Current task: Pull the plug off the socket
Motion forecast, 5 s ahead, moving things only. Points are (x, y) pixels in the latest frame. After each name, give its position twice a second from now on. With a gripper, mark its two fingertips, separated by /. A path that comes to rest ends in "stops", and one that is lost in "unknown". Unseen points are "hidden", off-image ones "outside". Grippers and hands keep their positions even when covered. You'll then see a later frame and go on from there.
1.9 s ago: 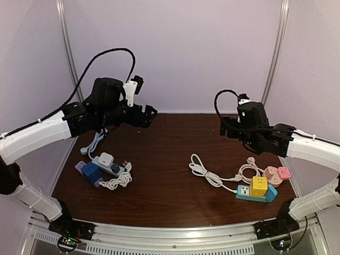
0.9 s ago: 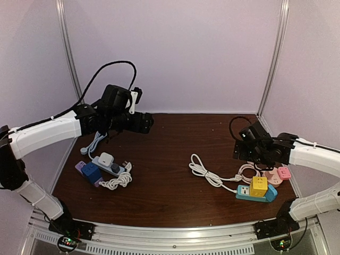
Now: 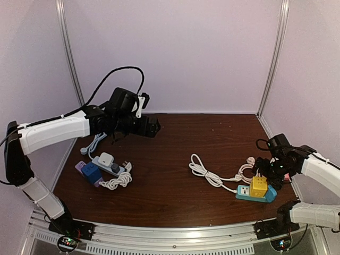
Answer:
teal power strip: (254, 194) (233, 196) (202, 190) (202, 190) (202, 190) (202, 190) (195, 181) (183, 169) stops
yellow cube adapter: (259, 186) (237, 188) (205, 182) (205, 182) (205, 182) (205, 182) (197, 173) (184, 161) stops
small blue plug adapter: (271, 193) (250, 196) (217, 191) (217, 191) (217, 191) (217, 191) hidden hidden hidden (194, 166) (194, 166)
robot's left gripper: (140, 124)/(160, 127) (142, 126)/(161, 129) (144, 135)/(162, 140) (160, 155)/(177, 163) (167, 156)/(184, 164) (166, 155)/(184, 163) (162, 150)/(180, 156) (161, 143)/(179, 148) (164, 145)/(182, 148) (169, 153)/(187, 155) (168, 154)/(186, 156)
robot's right gripper: (251, 172)/(268, 184) (225, 174)/(242, 185) (190, 156)/(208, 166) (209, 163)/(227, 165) (209, 192)/(225, 184) (213, 194)/(221, 190) (208, 183)/(211, 182) (187, 166)/(196, 162) (188, 161)/(199, 159) (193, 169)/(201, 166) (192, 169)/(198, 167)

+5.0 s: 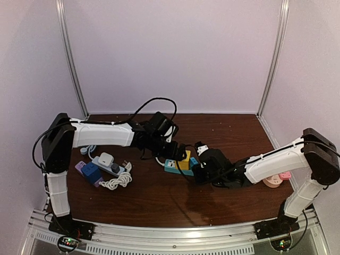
small blue plug adapter: (194, 166) (194, 165) (195, 165) (196, 166) hidden (199, 166) (196, 165) (193, 166) hidden (205, 157) (205, 154)
robot's left gripper: (168, 154)/(186, 157) (174, 153)/(192, 155) (173, 154)/(190, 155) (178, 153)/(190, 155) (177, 152)/(189, 154) (175, 152)/(189, 154) (177, 152)/(193, 155) (174, 151)/(191, 154) (177, 151)/(189, 153) (178, 151)/(190, 154) (174, 150)/(186, 153)
robot's right gripper: (192, 169)/(198, 167) (193, 167)/(196, 166) (193, 167)/(196, 166) (194, 168)/(197, 167) (198, 167)/(202, 167) (197, 167)/(201, 166) (195, 166)/(199, 165) (191, 168)/(194, 167) (191, 167)/(194, 166) (195, 167)/(198, 167) (202, 159)/(206, 159)

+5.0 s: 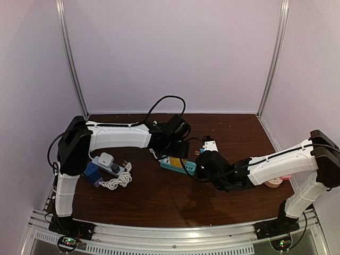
small blue plug adapter: (204, 155) (216, 149) (222, 144) (219, 136) (215, 140) (216, 141) (216, 142) hidden (216, 142) hidden hidden
robot's left gripper: (174, 150)/(186, 153) (172, 150)/(186, 153) (174, 144)/(192, 149) (165, 144)/(183, 150) (166, 149)/(183, 154) (166, 151)/(184, 157) (167, 153)/(183, 159) (170, 156)/(182, 161) (170, 156)/(183, 160) (169, 155)/(181, 159) (170, 151)/(182, 156)
robot's right gripper: (202, 160)/(205, 159) (215, 151)/(218, 152) (223, 143)/(225, 144) (218, 135)/(219, 137) (215, 138)/(218, 141) (216, 137)/(223, 145) (208, 139)/(216, 145) (196, 155)/(198, 157) (188, 167)/(188, 167) (184, 168)/(184, 168) (184, 167)/(184, 167)

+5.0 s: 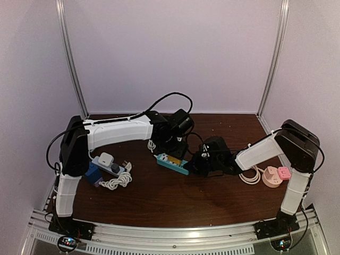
yellow cube adapter: (175, 155) (173, 151) (171, 145) (159, 132) (135, 118) (132, 121) (136, 125) (137, 125) (133, 126) (129, 126) (125, 127)
robot's left gripper: (170, 150)/(183, 155) (172, 149)/(184, 154) (164, 141)/(177, 144) (155, 135)/(168, 136) (126, 120)/(135, 115) (130, 128)/(137, 122) (134, 127)/(139, 121) (132, 129)/(139, 122) (125, 130)/(136, 123) (120, 127)/(131, 122) (118, 121)/(128, 117)
robot's right gripper: (184, 167)/(184, 167) (184, 167)/(184, 167) (185, 166)/(185, 166) (186, 160)/(186, 160) (193, 135)/(206, 139) (201, 130)/(219, 134) (202, 134)/(220, 137) (203, 134)/(220, 137) (203, 135)/(221, 138) (204, 136)/(221, 139) (206, 139)/(224, 141)

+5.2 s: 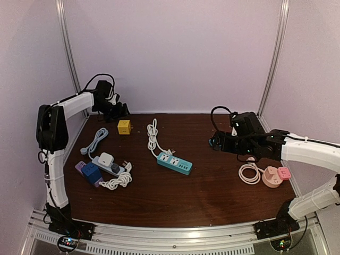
teal power strip: (174, 164) (174, 164) (174, 164) (174, 164) (174, 164) (174, 164) (174, 164) (174, 164) (174, 164) (165, 169) (157, 173)
round pale pink socket: (272, 180) (271, 179) (268, 179) (259, 176) (237, 168) (234, 167) (224, 164) (210, 159) stops
bright pink plug adapter: (284, 173) (284, 173) (281, 174) (271, 175) (244, 173) (242, 173) (224, 169) (199, 158) stops
pale pink charger plug: (270, 172) (270, 172) hidden hidden hidden (235, 157) (232, 156) hidden (217, 151) stops
robot's left gripper: (119, 121)/(131, 116) (143, 135)/(158, 133) (157, 142)/(172, 142) (158, 143)/(172, 142) (156, 143)/(171, 142) (159, 144)/(173, 144) (159, 145)/(174, 144) (162, 148)/(176, 144) (185, 157)/(197, 151) (183, 153)/(197, 147) (165, 167)/(180, 162)
robot's right gripper: (212, 140)/(231, 144) (252, 148)/(270, 158) (262, 161)/(276, 174) (241, 164)/(256, 173) (217, 154)/(234, 161) (238, 158)/(253, 167) (210, 166)/(226, 174) (196, 146)/(212, 154) (216, 143)/(232, 150) stops

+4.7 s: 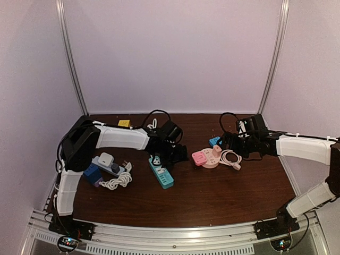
teal power strip: (161, 172) (153, 173) stops
round pale pink socket: (210, 159) (210, 159) (210, 159) (208, 159) (207, 159) (205, 159) (205, 158) (204, 157) (203, 157) (203, 157) (206, 157)
bright pink plug adapter: (199, 158) (199, 158) (199, 158) (198, 158) (197, 157) (195, 156) (195, 155) (194, 154) (193, 154) (193, 155) (197, 153)
robot's left gripper: (174, 164)/(189, 159) (179, 160)/(193, 155) (189, 161)/(200, 154) (193, 162)/(200, 156) (194, 162)/(197, 159) (193, 159)/(196, 155) (193, 156)/(194, 154) (193, 155)/(194, 153) (191, 156)/(193, 154) (192, 155)/(193, 154) (196, 154)/(197, 152)
robot's right gripper: (217, 143)/(233, 150) (216, 147)/(230, 150) (214, 147)/(223, 146) (213, 150)/(218, 149) (212, 151)/(217, 150) (211, 151)/(216, 151) (209, 151)/(214, 150) (209, 150)/(214, 149) (208, 150)/(213, 150) (208, 150)/(213, 150) (212, 151)/(217, 150)

